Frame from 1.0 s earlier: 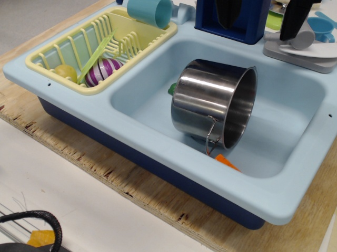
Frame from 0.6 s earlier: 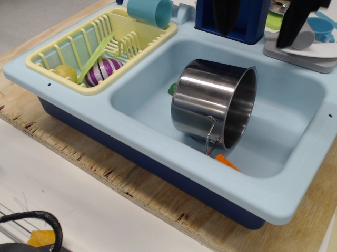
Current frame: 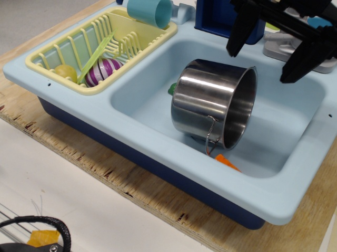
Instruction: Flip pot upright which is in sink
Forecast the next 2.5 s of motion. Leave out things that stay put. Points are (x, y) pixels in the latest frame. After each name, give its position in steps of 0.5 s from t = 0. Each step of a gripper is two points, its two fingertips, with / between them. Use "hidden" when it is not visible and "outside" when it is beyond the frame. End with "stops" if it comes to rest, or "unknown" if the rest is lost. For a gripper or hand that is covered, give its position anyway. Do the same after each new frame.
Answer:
stainless steel pot: (214, 103) (214, 103) (214, 103) (206, 99) (233, 107) (231, 111)
black robot gripper: (231, 56)/(283, 81) (223, 72)/(269, 100) (213, 72)/(253, 101) (182, 69)/(223, 87) (193, 90)/(214, 90) (182, 80)/(191, 81)

